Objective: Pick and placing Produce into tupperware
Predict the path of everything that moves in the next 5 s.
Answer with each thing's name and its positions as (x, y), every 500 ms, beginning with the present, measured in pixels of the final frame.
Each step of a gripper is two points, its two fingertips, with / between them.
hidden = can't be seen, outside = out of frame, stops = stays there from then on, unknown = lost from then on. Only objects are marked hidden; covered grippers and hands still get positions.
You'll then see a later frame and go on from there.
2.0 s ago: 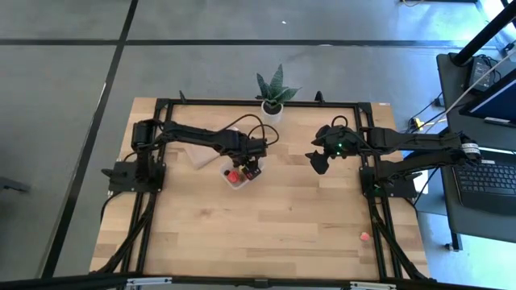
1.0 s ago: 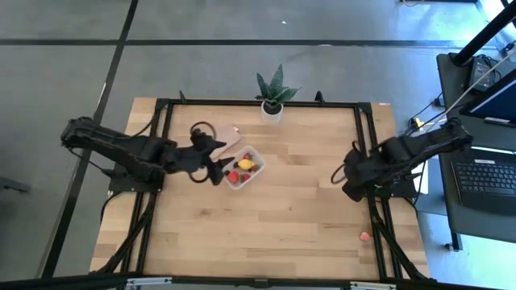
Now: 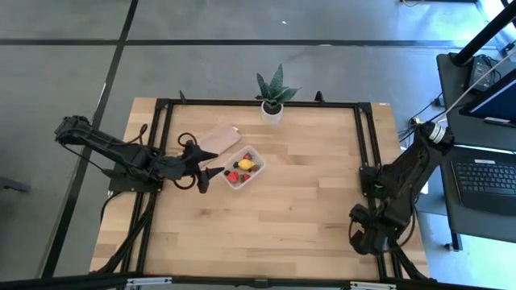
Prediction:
small pink toy fruit: hidden hidden hidden hidden hidden (310, 202) (262, 143) (260, 147) (257, 151) (255, 155) (253, 170)
robot's left gripper: (219, 156)/(224, 168) (219, 156)/(224, 167) (219, 156)/(224, 167) (219, 156)/(224, 167) (219, 156)/(224, 167) (219, 157)/(225, 168) (214, 144)/(219, 157) (206, 137)/(211, 150) (206, 137)/(211, 151) (206, 135)/(210, 149) (205, 122)/(211, 137)
robot's right gripper: (362, 238)/(371, 227) (359, 240)/(368, 230) (361, 243)/(370, 233) (365, 244)/(372, 236) (367, 244)/(370, 241) (309, 203)/(310, 200) (263, 146)/(264, 142) (247, 163)/(248, 160) (249, 163)/(251, 158) (249, 164)/(253, 151) (270, 118)/(277, 101)

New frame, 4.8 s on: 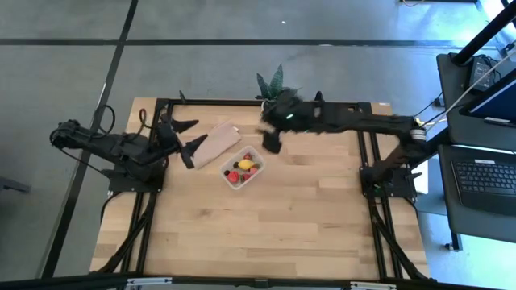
robot's left gripper: (200, 121)/(208, 134) (197, 103)/(206, 115) (183, 104)/(194, 113) (188, 116)/(197, 125) (191, 122)/(200, 129) (193, 125)/(201, 133) stops
robot's right gripper: (255, 132)/(260, 116) (297, 111)/(306, 97) (327, 112)/(337, 100) (338, 113)/(350, 104) (336, 120)/(346, 112) (330, 128)/(339, 120) stops

